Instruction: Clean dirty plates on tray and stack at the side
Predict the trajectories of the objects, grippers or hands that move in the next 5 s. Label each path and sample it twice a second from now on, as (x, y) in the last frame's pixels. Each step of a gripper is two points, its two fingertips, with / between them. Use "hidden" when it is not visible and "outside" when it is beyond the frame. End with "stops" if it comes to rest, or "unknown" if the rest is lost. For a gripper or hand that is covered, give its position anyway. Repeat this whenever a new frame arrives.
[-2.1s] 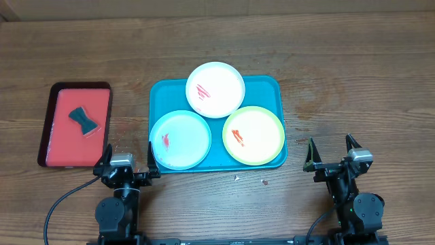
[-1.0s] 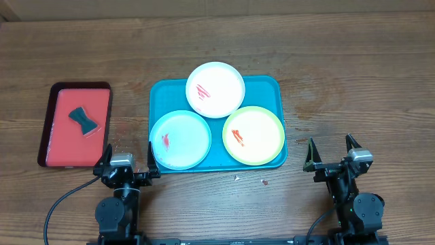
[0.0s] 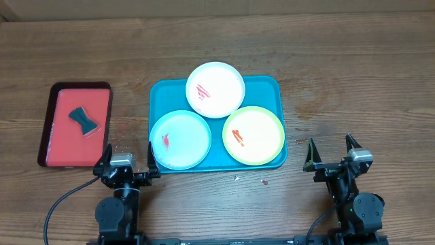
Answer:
robot's left gripper: (111, 146)/(149, 144) (111, 146)/(149, 144) (120, 135)/(163, 148) (122, 108)/(163, 119) (110, 76)/(147, 74) (53, 87)/(86, 67) (53, 108)/(77, 85) (69, 119)/(88, 102) (71, 125)/(90, 108) (74, 122)/(76, 120) (79, 128)/(86, 122)

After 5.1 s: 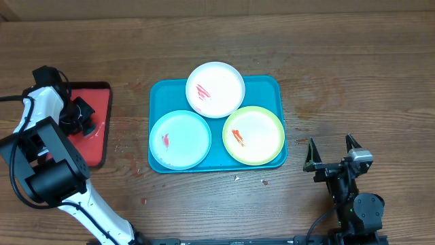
green and pink sponge: (82, 122) (82, 122) (83, 124) (84, 125) (84, 127) (84, 127) (84, 126) (84, 126) (83, 123) (73, 110) (59, 97)
robot's left gripper: (82, 126)/(84, 125) (76, 144)/(98, 123) (86, 136)/(94, 128) (75, 121)/(85, 112) (77, 140)/(98, 120) (85, 137)/(95, 127) (80, 118)/(83, 114) (78, 140)/(99, 121) (91, 132)/(91, 132) (72, 110)/(72, 110) (77, 115)/(77, 115)

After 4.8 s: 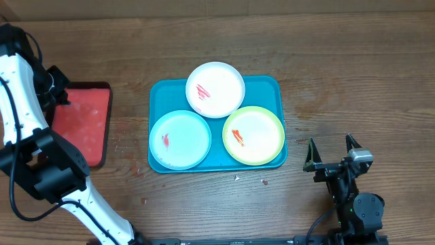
green and pink sponge: (60, 95) (58, 100) (66, 114) (84, 97) (163, 113) (183, 135) (183, 138) stops
robot's left gripper: (64, 101)/(65, 101) (67, 113)/(68, 113) (78, 130)/(78, 130) (84, 95)/(84, 95) (173, 119)/(173, 119) (176, 139)/(190, 137) (142, 91)/(159, 86) (116, 93)/(149, 80) stops
robot's right gripper: (310, 138)/(347, 134) (310, 138)/(347, 134) (310, 138)/(347, 134) (310, 138)/(347, 134) (310, 138)/(347, 134) (310, 138)/(347, 134) (310, 138)/(347, 134) (316, 133)/(356, 124) (314, 112)/(362, 94) (240, 81)/(263, 75) (208, 107)/(220, 106)

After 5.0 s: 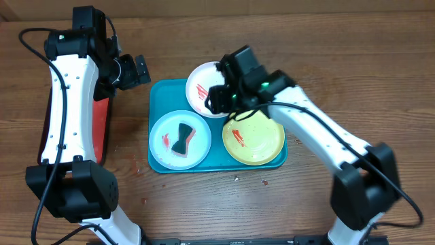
green and pink sponge: (184, 140) (184, 140) (184, 140) (183, 140) (183, 139) (183, 138) (183, 138) (182, 138) (181, 139) (173, 139) (167, 138)
robot's left gripper: (117, 93)/(149, 79) (117, 93)/(149, 79) (117, 93)/(149, 80) (119, 96)/(151, 83) (151, 106)/(168, 103) (176, 130)/(191, 129) (176, 136)/(191, 136) (173, 136)/(188, 135) (177, 137)/(187, 136) (172, 137)/(173, 137) (160, 133)/(160, 133)
robot's right gripper: (208, 107)/(220, 106) (205, 121)/(213, 121) (208, 132)/(220, 133) (205, 144)/(215, 145) (212, 142)/(212, 142) (208, 139)/(213, 139) (211, 144)/(213, 144) stops

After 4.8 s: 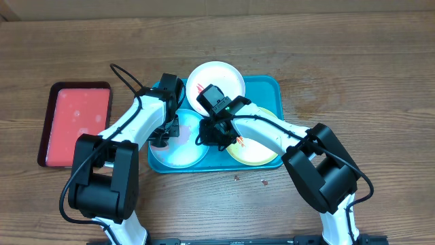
green and pink sponge: (162, 139) (175, 136) (180, 148) (173, 136) (170, 135) (169, 139) (131, 135) (93, 132) (71, 129) stops
light blue plate: (179, 138) (180, 137) (180, 138) (182, 129) (181, 131) (179, 139) (174, 121) (170, 102) (166, 92) (162, 96) (158, 99)
white plate: (215, 90) (216, 88) (216, 88) (221, 84) stops
robot's left gripper: (156, 134)/(156, 134) (178, 133)/(178, 132) (179, 147)/(179, 147) (164, 137)/(164, 137) (191, 126)/(191, 126) (165, 136)/(165, 135) (136, 108)/(137, 108) (73, 117)/(73, 117) (62, 124)/(62, 124) stops
robot's right gripper: (209, 143)/(212, 143) (209, 143)/(213, 143) (209, 143)/(212, 143) (209, 142)/(212, 143) (209, 142)/(211, 142) (210, 143)/(211, 143) (209, 134)/(209, 134) (215, 85)/(215, 85) (187, 81)/(187, 81) (186, 80)/(186, 80) (189, 84)/(189, 84)

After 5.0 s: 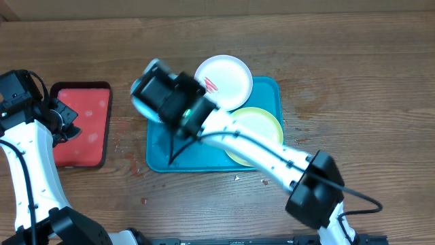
green and pink sponge: (71, 129) (71, 129) (71, 129) (71, 129) (71, 128) (71, 128) (72, 128) (72, 127) (75, 126) (90, 121) (118, 115)
light blue plate: (158, 99) (241, 86) (310, 78) (318, 87) (313, 84) stops
white plate: (223, 83) (223, 83) (223, 83) (223, 83) (223, 83) (223, 83) (216, 90) (193, 114) (180, 130) (179, 131) (177, 129)
robot's left gripper: (62, 125)/(62, 124) (62, 125)/(62, 124) (62, 125)/(62, 124) (62, 124)/(62, 124) (62, 123)/(62, 123) (62, 123)/(62, 123) (63, 122)/(64, 122) (65, 122)/(65, 122) (67, 120)/(67, 120) (75, 115)/(75, 115) (125, 109)/(125, 109)
robot's right gripper: (189, 84)/(189, 84) (293, 65)/(293, 65) (347, 91)/(347, 91) (326, 84)/(349, 97) (257, 57)/(283, 54) (241, 78)/(260, 70) (247, 76)/(247, 75) (216, 101)/(216, 101) (205, 116)/(212, 112) (206, 120)/(209, 118) (207, 120)/(207, 120)

